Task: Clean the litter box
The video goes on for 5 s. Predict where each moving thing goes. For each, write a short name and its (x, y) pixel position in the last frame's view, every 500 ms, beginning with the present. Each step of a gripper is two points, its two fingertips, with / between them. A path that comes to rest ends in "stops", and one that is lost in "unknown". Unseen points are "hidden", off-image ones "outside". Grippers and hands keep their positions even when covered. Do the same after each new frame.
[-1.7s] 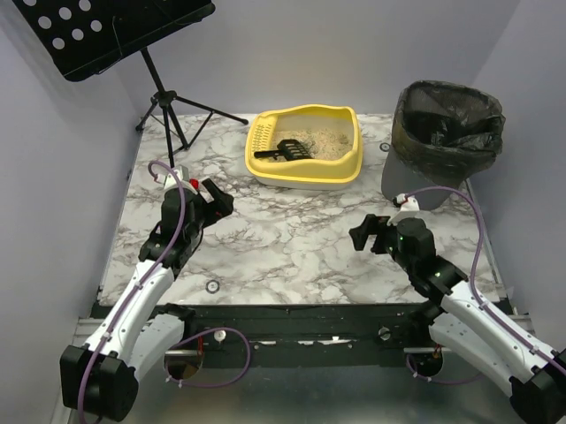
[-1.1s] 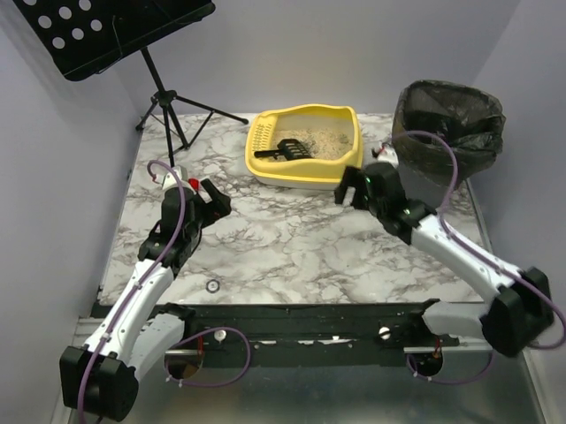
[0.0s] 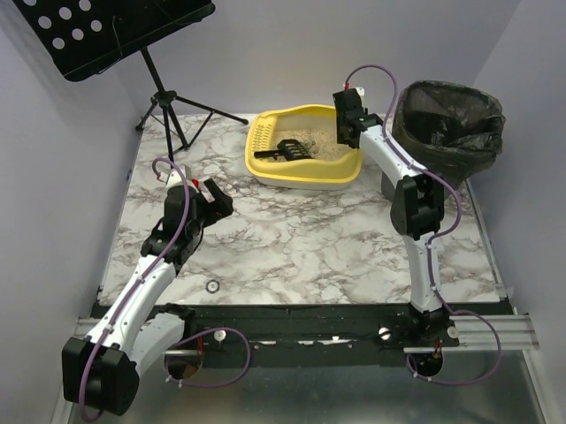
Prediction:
yellow litter box: (304, 147) (295, 172) (292, 202) (290, 235) (290, 241) stops
black slotted litter scoop: (286, 151) (282, 184) (287, 218) (294, 251) (295, 258) (295, 258) (295, 258) (296, 256) (298, 251) (300, 246) (301, 243)
robot's left gripper: (205, 208)/(230, 198) (205, 207)/(230, 197) (216, 202)/(240, 195) (228, 216)/(250, 208) (218, 209)/(239, 199) (218, 211)/(239, 201) (216, 215)/(238, 204) (214, 216)/(236, 204) (207, 213)/(228, 201) (230, 197)/(250, 199) (246, 204)/(263, 223)
robot's right gripper: (346, 139)/(359, 139) (338, 144)/(343, 142) (299, 172)/(300, 167) (281, 193)/(280, 181) (290, 176)/(304, 145) (287, 208)/(298, 183) (284, 269)/(304, 246) (302, 274)/(320, 255) (304, 268)/(310, 263) (311, 256)/(317, 251) (308, 244)/(314, 242)

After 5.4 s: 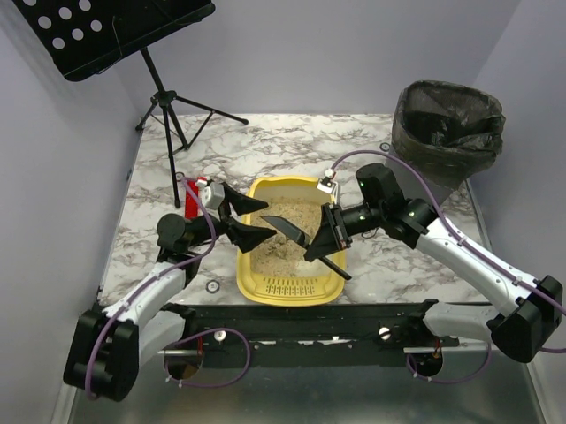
black slotted litter scoop: (300, 241) (299, 242) (303, 244) (308, 247) (310, 242) (309, 230) (307, 226) (305, 221) (309, 220) (317, 219) (325, 217)
robot's left gripper: (268, 203)/(276, 228) (291, 219)/(291, 225) (288, 217)/(287, 232) (286, 213)/(288, 232) (290, 223)/(290, 223) (281, 217)/(281, 217) (279, 215)/(279, 215) (280, 220)/(280, 220) (281, 220)/(281, 220) (278, 220)/(283, 222) (235, 197)/(263, 198)
robot's right gripper: (306, 257)/(308, 257) (306, 259)/(308, 259) (315, 269)/(317, 270) (311, 262)/(313, 263) (313, 264)/(315, 265) (327, 230)/(345, 219) (357, 229)/(374, 213) (337, 234)/(352, 221) (333, 234)/(343, 225) (335, 230)/(337, 228) (344, 220)/(348, 220)

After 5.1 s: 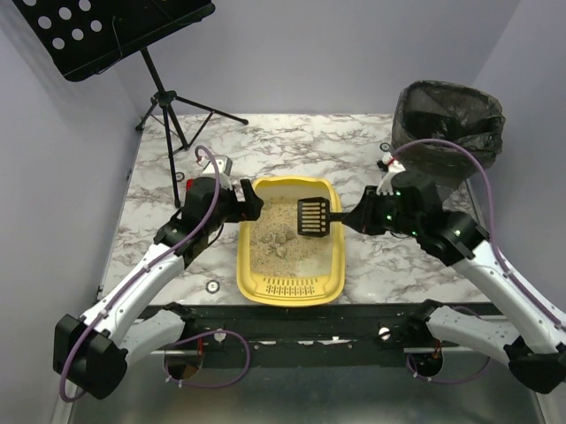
yellow litter box: (290, 241) (290, 241) (293, 244) (301, 254) (302, 255) (302, 255) (305, 245) (306, 237) stops
black slotted litter scoop: (326, 217) (331, 215) (331, 218) (334, 225) (335, 228) (322, 229) (304, 225) (301, 224) (306, 220) (310, 216) (314, 217)
robot's left gripper: (234, 200)/(261, 200) (236, 217)/(262, 216) (248, 226)/(255, 225) (251, 243)/(259, 241) (248, 246)/(271, 243) (250, 244)/(275, 242) (252, 242)/(272, 242) (254, 237)/(267, 235) stops
robot's right gripper: (344, 220)/(348, 220) (332, 209)/(337, 208) (331, 220)/(336, 219) (330, 227)/(335, 226) (336, 233)/(341, 233) (328, 234)/(333, 235) (306, 231)/(309, 233) (307, 232)/(310, 233) (320, 233)/(322, 234) (333, 229)/(334, 230) (337, 235)/(337, 238)

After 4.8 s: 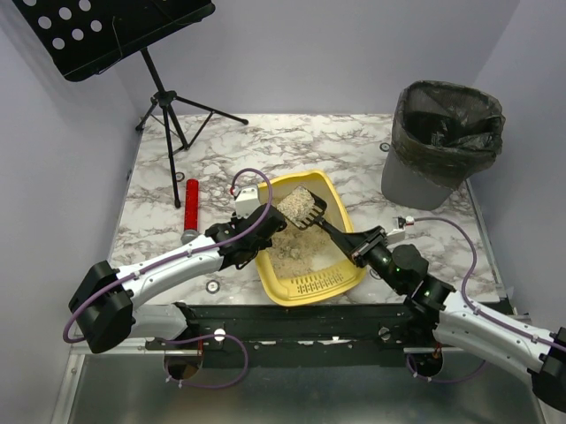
black slotted litter scoop: (313, 218) (317, 216) (322, 214) (314, 225) (318, 221) (318, 228) (318, 229) (318, 221) (320, 218) (318, 221) (321, 216)
robot's right gripper: (332, 233)/(333, 235) (337, 234)/(338, 236) (342, 235)/(342, 237) (334, 243)/(334, 245) (343, 241)/(342, 243) (339, 245)/(339, 248) (341, 245)/(341, 247) (340, 238)/(341, 240) (342, 237)/(342, 239) (340, 241)/(340, 243) (340, 235)/(341, 237)

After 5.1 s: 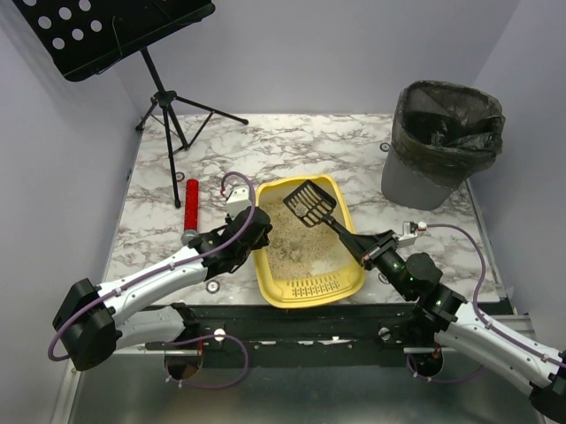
black slotted litter scoop: (321, 215) (318, 217) (318, 221) (323, 218) (336, 207) (346, 184) (412, 144) (479, 104) (478, 103) (472, 103) (386, 151)
beige litter clump: (301, 210) (297, 214) (297, 218) (302, 213) (315, 201) (323, 177) (393, 136) (463, 96) hidden hidden hidden
robot's left gripper: (255, 231)/(266, 229) (254, 230)/(264, 228) (254, 229)/(264, 226) (259, 223)/(269, 220) (262, 219)/(274, 214) (255, 209)/(282, 198) (250, 216)/(277, 206) (251, 219)/(279, 211) (257, 220)/(286, 214) stops
robot's right gripper: (341, 234)/(341, 236) (340, 235)/(341, 237) (340, 238)/(341, 240) (342, 234)/(343, 237) (350, 228)/(352, 230) (360, 198)/(362, 201) (428, 140)/(428, 144) (476, 123)/(479, 127) (458, 135)/(464, 136) (469, 125)/(475, 127) (378, 164)/(382, 164)

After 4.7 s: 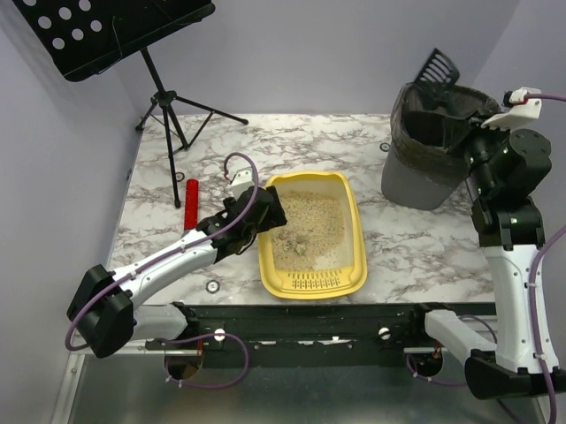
black slotted litter scoop: (443, 88) (348, 193) (344, 231) (336, 237) (309, 231) (297, 221) (298, 219) (306, 212) (314, 208) (317, 212) (318, 216)
robot's left gripper: (254, 217)/(282, 211) (255, 222)/(281, 217) (262, 223)/(279, 220) (263, 224)/(277, 222) (263, 224)/(277, 222) (259, 222)/(272, 219) (262, 224)/(275, 221) (259, 228)/(272, 225) (256, 230)/(269, 228) stops
robot's right gripper: (445, 118)/(451, 119) (368, 202)/(371, 203) (363, 237)/(367, 238) (345, 239)/(350, 240) (318, 235)/(322, 236) (303, 222)/(306, 225) (309, 226)/(311, 229) (320, 220)/(322, 223) (336, 224)/(337, 226) (340, 229)/(341, 231) (338, 235)/(338, 237)

